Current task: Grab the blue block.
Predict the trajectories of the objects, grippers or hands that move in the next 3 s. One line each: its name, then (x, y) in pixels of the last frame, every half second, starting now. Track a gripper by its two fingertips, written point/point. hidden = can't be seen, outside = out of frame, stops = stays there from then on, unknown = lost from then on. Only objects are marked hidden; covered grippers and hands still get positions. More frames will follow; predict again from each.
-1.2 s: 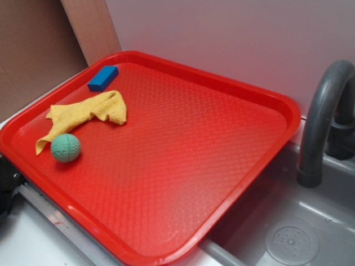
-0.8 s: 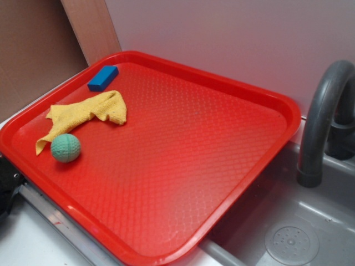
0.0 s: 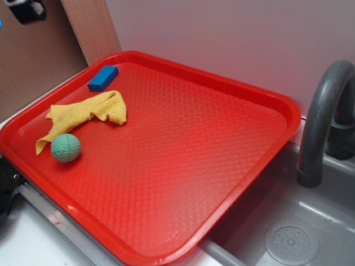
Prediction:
blue block: (103, 78) (103, 78) (103, 78) (103, 79) (103, 79) (97, 82) (80, 38)
robot's right gripper: outside/(30, 23) (34, 41)/(67, 34) (57, 62)/(88, 59) (77, 81)/(106, 79) (89, 85)/(117, 84) (90, 86)/(111, 85) (69, 42)/(93, 40)

